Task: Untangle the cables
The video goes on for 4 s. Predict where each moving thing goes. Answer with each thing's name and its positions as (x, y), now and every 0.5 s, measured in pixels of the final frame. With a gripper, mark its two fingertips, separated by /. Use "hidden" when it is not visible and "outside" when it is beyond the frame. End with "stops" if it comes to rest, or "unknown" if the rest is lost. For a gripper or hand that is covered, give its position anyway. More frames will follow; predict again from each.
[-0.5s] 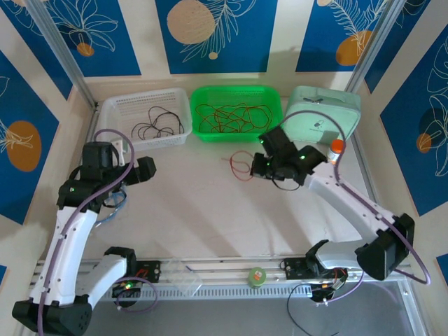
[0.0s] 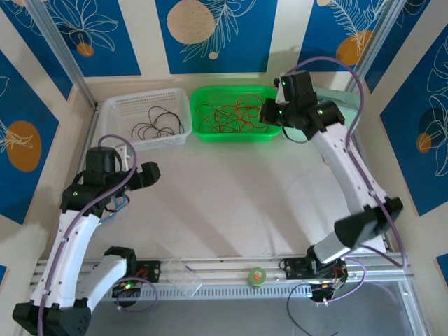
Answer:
red cable: (249, 110) (246, 113) (243, 115) stops
robot's left gripper: (133, 176)/(156, 170) (134, 175)/(158, 169) (129, 172)/(154, 167) (120, 174)/(145, 167) (111, 174)/(136, 166) (121, 173)/(146, 170) (130, 159)/(155, 159) stops
robot's right gripper: (265, 113)/(265, 113) (258, 114)/(258, 114) (248, 116)/(260, 119) (272, 107)/(294, 109) (286, 162)/(308, 162) (286, 174)/(308, 171) (294, 167)/(314, 169) (283, 148)/(306, 146) (283, 153)/(305, 152)

